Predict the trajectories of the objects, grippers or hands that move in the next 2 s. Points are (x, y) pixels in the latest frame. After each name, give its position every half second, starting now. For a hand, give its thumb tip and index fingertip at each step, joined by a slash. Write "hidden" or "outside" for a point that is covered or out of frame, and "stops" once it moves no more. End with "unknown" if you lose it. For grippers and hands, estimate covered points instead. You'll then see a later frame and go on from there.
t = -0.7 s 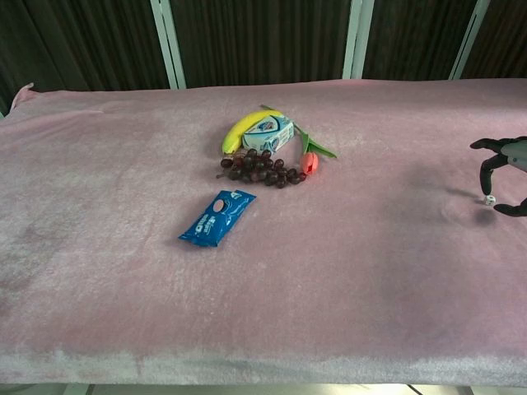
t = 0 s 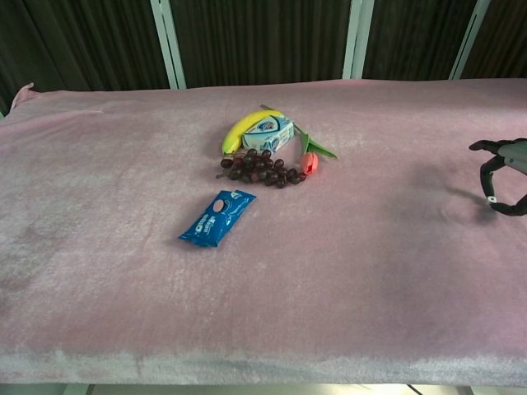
small white die: (492, 201) (481, 185) (386, 156) (281, 193) (256, 193)
robot hand: (492, 205)/(490, 197) (481, 190)/(480, 181) (436, 137)/(426, 97) (436, 129)/(416, 27) outside

